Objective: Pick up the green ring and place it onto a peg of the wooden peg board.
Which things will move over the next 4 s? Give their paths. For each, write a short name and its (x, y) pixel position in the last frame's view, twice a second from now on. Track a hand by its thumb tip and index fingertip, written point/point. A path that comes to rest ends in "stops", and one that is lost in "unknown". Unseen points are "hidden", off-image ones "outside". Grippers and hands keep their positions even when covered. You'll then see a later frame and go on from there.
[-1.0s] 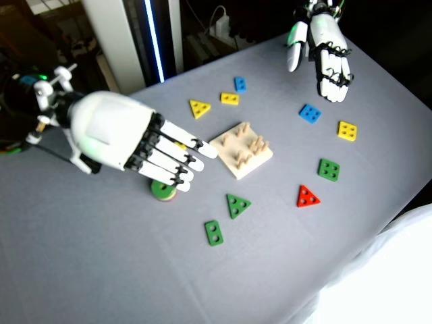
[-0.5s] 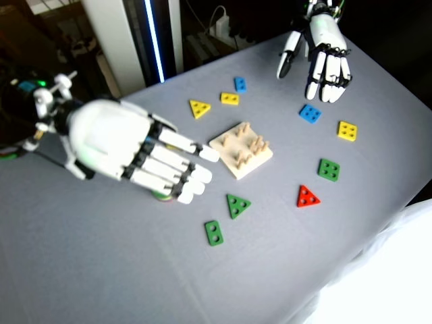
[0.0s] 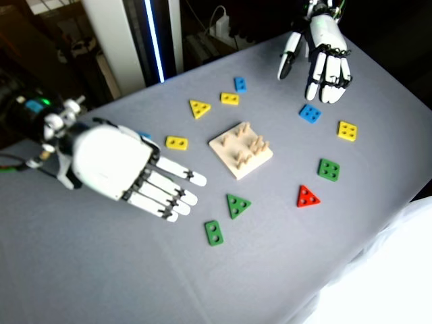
left robot hand: (160, 153)/(205, 182) (158, 178)/(194, 197) (174, 164)/(204, 177) (189, 150)/(215, 157) (212, 130)/(233, 133) (217, 131)/(237, 135) (220, 129)/(243, 133) (222, 127)/(250, 131) (225, 126)/(256, 128)

